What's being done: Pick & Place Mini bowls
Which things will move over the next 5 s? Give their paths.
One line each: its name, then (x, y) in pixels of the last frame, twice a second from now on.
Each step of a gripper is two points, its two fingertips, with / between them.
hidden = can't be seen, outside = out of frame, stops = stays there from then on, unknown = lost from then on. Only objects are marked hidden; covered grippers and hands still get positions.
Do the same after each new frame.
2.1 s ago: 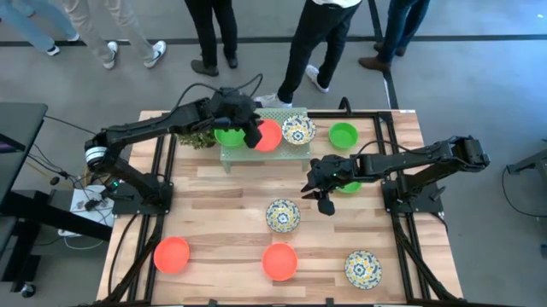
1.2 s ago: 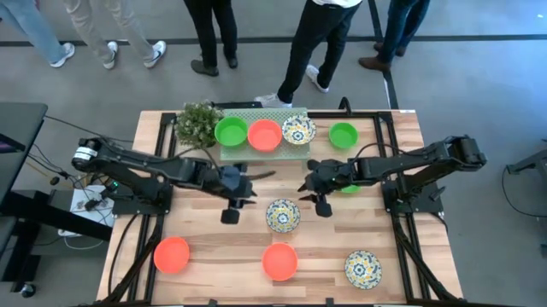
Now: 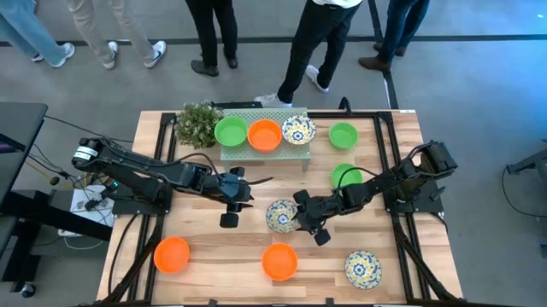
blue and yellow patterned bowl: (283, 216) (286, 212) (290, 196) (293, 156) (297, 129) stops
robot's right gripper: (296, 230)/(292, 222) (293, 225)/(293, 225) (297, 219)/(296, 219) (298, 172)/(298, 172) (303, 141)/(303, 140) (303, 139)/(303, 138) (304, 140)/(304, 140) (302, 141)/(302, 141) (301, 142)/(301, 141) stops

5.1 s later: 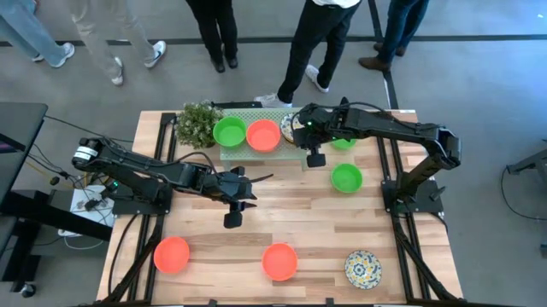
green bowl: (346, 178) (346, 178) (346, 178) (346, 178) (346, 178) (346, 178) (346, 178) (345, 178) (333, 182) (306, 201) (286, 206)
robot's left gripper: (256, 199)/(256, 205) (256, 199)/(256, 205) (256, 199)/(256, 205) (256, 199)/(256, 205) (256, 199)/(255, 205) (253, 196)/(252, 202) (253, 196)/(252, 202) (253, 196)/(252, 202) (253, 196)/(252, 202) (264, 203)/(263, 209) (270, 215)/(265, 224)
robot's right gripper: (298, 143)/(298, 143) (298, 143)/(297, 138) (299, 144)/(298, 136) (304, 156)/(303, 146) (327, 172)/(327, 164) (341, 187)/(342, 179) (342, 194)/(344, 188) (339, 192)/(340, 186) (332, 198)/(332, 197) (309, 221)/(309, 221) (288, 221)/(288, 221)

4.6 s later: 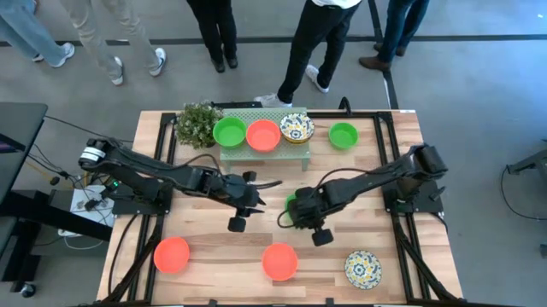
green bowl: (301, 206) (283, 206) (271, 205) (270, 204) (268, 199) (255, 178) (235, 144) (224, 125) (228, 128) stops
robot's left gripper: (265, 205)/(263, 212) (271, 215)/(266, 224) (270, 214)/(268, 219) (268, 218)/(268, 218) (266, 218)/(266, 218) (255, 195)/(255, 196) (230, 156)/(231, 157) (229, 138)/(229, 139) (235, 142)/(235, 143) (236, 143)/(237, 144) (235, 141)/(236, 147)
robot's right gripper: (305, 223)/(305, 223) (285, 222)/(285, 222) (284, 222)/(283, 221) (283, 224)/(281, 220) (294, 207)/(291, 201) (309, 198)/(308, 191) (311, 189)/(312, 183) (310, 184)/(310, 178) (308, 182)/(308, 176) stops

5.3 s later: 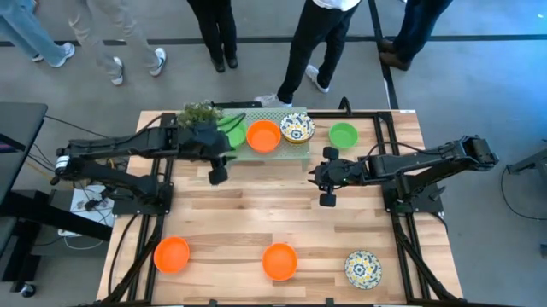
green bowl: (343, 136) (343, 136) (343, 136) (343, 136) (343, 136) hidden hidden hidden (273, 211) (271, 209) (269, 208)
robot's left gripper: (235, 150)/(236, 157) (237, 185)/(236, 191) (238, 192)/(237, 199) (237, 193)/(237, 200) (238, 193)/(238, 200) (239, 193)/(238, 200) (243, 196)/(243, 203) (261, 205)/(259, 212) (266, 213)/(264, 219) (265, 215)/(263, 219) (261, 224)/(261, 224)
robot's right gripper: (308, 180)/(308, 174) (308, 180)/(309, 174) (328, 161)/(330, 155) (339, 147)/(341, 142) (340, 153)/(343, 149) (342, 152)/(343, 152) (331, 180)/(331, 180) (303, 215)/(303, 215) (281, 224)/(281, 224) (278, 223)/(278, 223) (276, 221)/(273, 215)

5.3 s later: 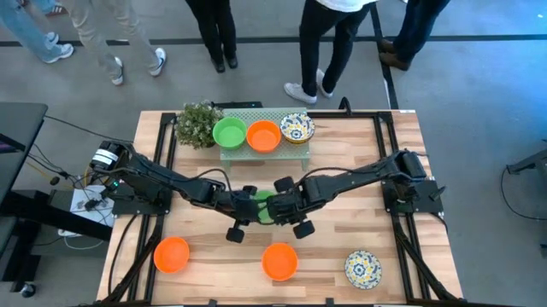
green bowl: (268, 207) (250, 176) (232, 145) (222, 124) (227, 127) stops
robot's left gripper: (260, 221)/(260, 221) (250, 203)/(250, 203) (238, 165)/(238, 165) (228, 139)/(229, 140) (233, 142)/(233, 143) (234, 143)/(235, 144) (234, 139)/(236, 145) (243, 159)/(243, 166) (251, 196)/(250, 204) (249, 205)/(248, 212) (250, 205)/(250, 212)
robot's right gripper: (287, 214)/(284, 208) (307, 210)/(305, 203) (314, 201)/(313, 194) (313, 200)/(311, 192) (311, 199)/(309, 192) (311, 199)/(309, 192) (311, 199)/(309, 192) (309, 198)/(308, 191) (300, 200)/(299, 192) (288, 219)/(287, 212) (284, 247)/(283, 241)

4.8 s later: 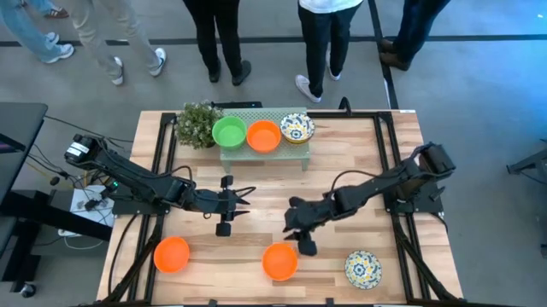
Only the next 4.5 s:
orange bowl: (279, 261) (284, 260) (289, 259) (297, 248) (278, 185) (265, 130) (262, 133) (260, 137) (262, 139) (262, 142)
robot's left gripper: (250, 205)/(249, 212) (250, 205)/(250, 211) (250, 205)/(250, 211) (250, 205)/(250, 211) (250, 205)/(250, 211) (246, 194)/(246, 201) stops
robot's right gripper: (285, 239)/(284, 232) (286, 250)/(285, 244) (286, 246)/(286, 242) (288, 235)/(288, 235) (272, 171)/(272, 171) (264, 114)/(264, 114) (260, 117)/(260, 117) (259, 120)/(259, 120) (261, 123)/(261, 122) (262, 128)/(262, 123)

